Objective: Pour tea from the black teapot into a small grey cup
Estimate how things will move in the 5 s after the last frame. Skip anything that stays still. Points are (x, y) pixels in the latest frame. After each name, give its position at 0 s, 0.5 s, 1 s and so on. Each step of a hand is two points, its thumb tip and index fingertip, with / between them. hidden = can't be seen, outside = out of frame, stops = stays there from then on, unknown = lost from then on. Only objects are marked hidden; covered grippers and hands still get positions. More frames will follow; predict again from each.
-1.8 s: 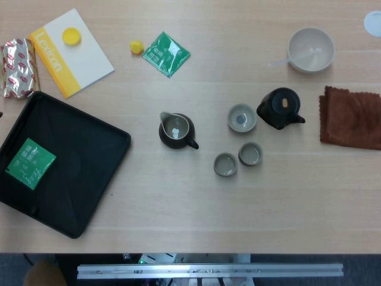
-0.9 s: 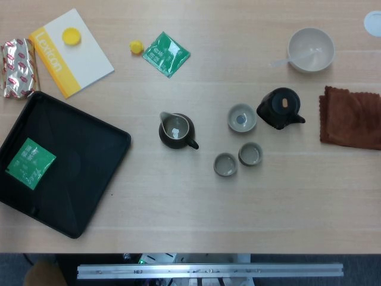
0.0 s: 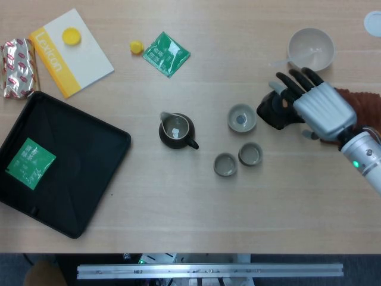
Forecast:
black teapot: (280, 108) (280, 108) (278, 108) (273, 106) (270, 107) (269, 107) (268, 107) (268, 107) (268, 107) (273, 108) (280, 115)
five-fingered robot hand: (304, 133)/(270, 83) (288, 126)/(255, 85) (274, 121)/(243, 82) (262, 118)/(227, 75) (260, 122)/(225, 70) (271, 117)/(248, 73) (270, 116)/(250, 75) (256, 114)/(234, 81) (247, 114)/(234, 90) (250, 117)/(247, 93) (268, 124)/(266, 96)

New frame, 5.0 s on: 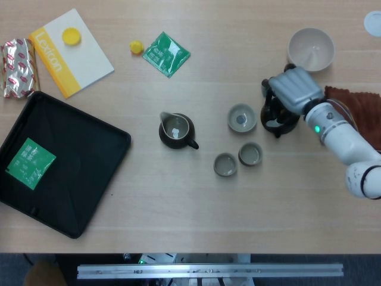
black teapot: (280, 115) (286, 121) (288, 123) (288, 123) (295, 112) (289, 111) (286, 112) stops
clear plastic spoon: (300, 63) (305, 69) stops
five-fingered robot hand: (267, 123)/(265, 96) (286, 131)/(285, 103) (281, 127)/(279, 102) (287, 121)/(283, 102) (319, 119)/(306, 100) (310, 114)/(296, 95) (307, 113)/(293, 94) (285, 118)/(286, 94) (285, 120)/(287, 95) (283, 123)/(285, 97) (284, 126)/(288, 99)

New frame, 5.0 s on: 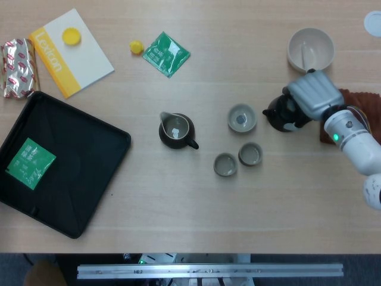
black teapot: (286, 111) (286, 108) (284, 107) (282, 107) (281, 99) (280, 88) (279, 79) (276, 87) (268, 104) (266, 118) (270, 124)
five-fingered robot hand: (284, 126)/(288, 99) (283, 123)/(287, 98) (276, 120)/(285, 96) (264, 107)/(286, 92) (262, 89)/(285, 83) (266, 72)/(281, 72) (265, 66)/(274, 66) (258, 79)/(266, 78) (249, 101)/(255, 98) (244, 119)/(249, 114) (248, 129)/(251, 123)

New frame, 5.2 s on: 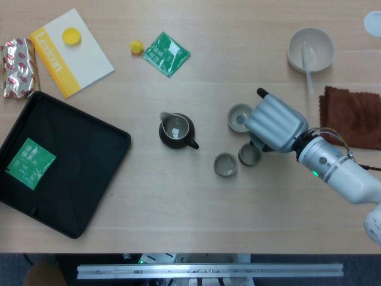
black teapot: (273, 126) (274, 123) (270, 121) (267, 119) (266, 119) (268, 122) (272, 128) (283, 127) (294, 125) (294, 123) (289, 121)
five-fingered robot hand: (250, 133)/(253, 126) (249, 139)/(251, 130) (246, 142)/(247, 133) (244, 143)/(244, 135) (244, 144)/(243, 135) (246, 141)/(247, 133) (251, 133)/(256, 127) (270, 123)/(277, 118) (287, 118)/(295, 113) (288, 120)/(295, 114) (282, 123)/(285, 113)

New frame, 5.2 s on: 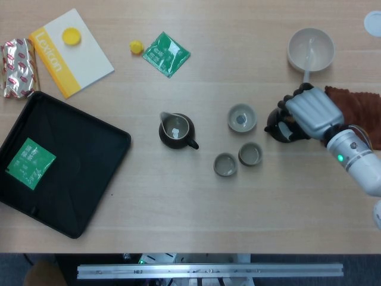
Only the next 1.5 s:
five-fingered robot hand: (280, 123)/(281, 111) (277, 127)/(273, 101) (333, 109)/(325, 78) outside

